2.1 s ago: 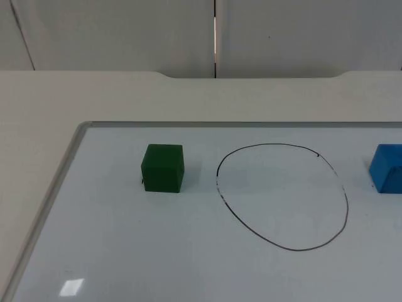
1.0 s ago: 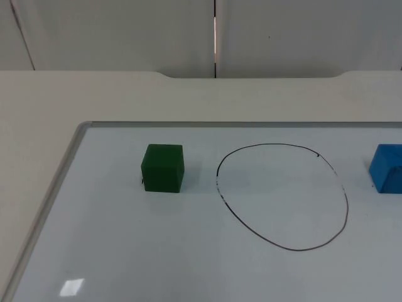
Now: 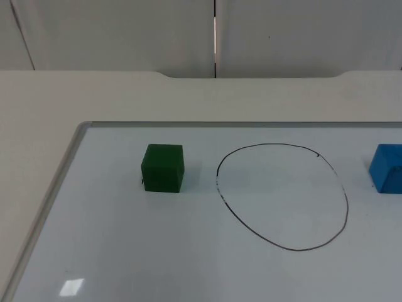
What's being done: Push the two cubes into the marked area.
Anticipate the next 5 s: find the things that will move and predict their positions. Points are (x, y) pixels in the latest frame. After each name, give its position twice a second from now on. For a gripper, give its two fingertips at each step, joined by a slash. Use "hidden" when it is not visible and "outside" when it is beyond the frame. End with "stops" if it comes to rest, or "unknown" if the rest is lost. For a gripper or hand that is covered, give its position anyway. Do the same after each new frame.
robot's left gripper: outside outside outside outside outside outside (5, 108)/(5, 108) (32, 107)/(33, 107) (82, 115)/(82, 115) (119, 124)/(119, 124) (125, 140)/(125, 140)

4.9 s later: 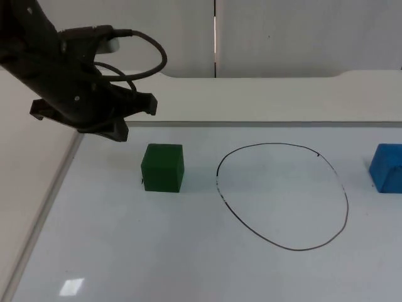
green cube: (163, 168) (163, 168) (163, 168) (163, 168) (163, 168) (165, 168) (175, 169) (187, 171) (197, 173) (207, 175) (210, 176)
robot's left gripper: (125, 136)/(125, 136) (123, 144)/(123, 144) (120, 160)/(120, 160) (125, 168)/(125, 168) (138, 170)/(138, 170) (150, 170)/(150, 170) (156, 170)/(156, 170) (167, 173)/(167, 173) (177, 177)/(177, 177) (185, 180)/(185, 180) (189, 182)/(189, 182)

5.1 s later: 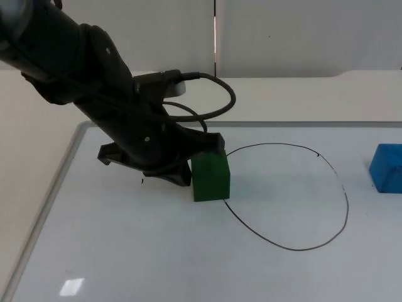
green cube: (210, 176) (216, 176) (222, 176) (230, 177) (235, 176) (244, 177) (250, 176) (252, 175) stops
robot's left gripper: (189, 182)/(189, 182) (199, 182)/(199, 182) (202, 182)/(202, 182) (207, 181)/(208, 181) (213, 180)/(213, 180) (228, 184)/(228, 184) (232, 170)/(232, 170) (225, 172)/(225, 172) (161, 105)/(161, 105) outside outside

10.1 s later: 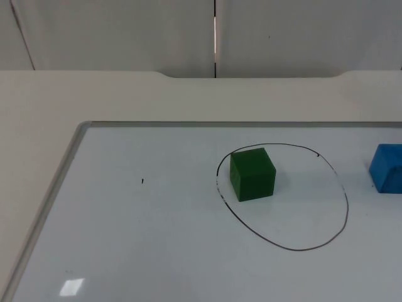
blue cube: (395, 169) (395, 169) (395, 169) (395, 169) (395, 169) (386, 168) (375, 167) (372, 167) (358, 168) (345, 168) (331, 169)
robot's right gripper: outside outside outside outside outside outside outside outside (393, 160)/(393, 160) (392, 160)/(393, 160) (375, 162)/(375, 162)

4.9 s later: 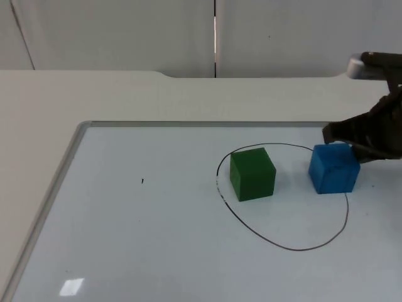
blue cube: (334, 168) (317, 171) (300, 174) stops
robot's right gripper: (381, 163)/(381, 163) (359, 160)/(360, 160) (344, 164)/(345, 164) (365, 158)/(366, 158) outside outside outside outside outside outside outside

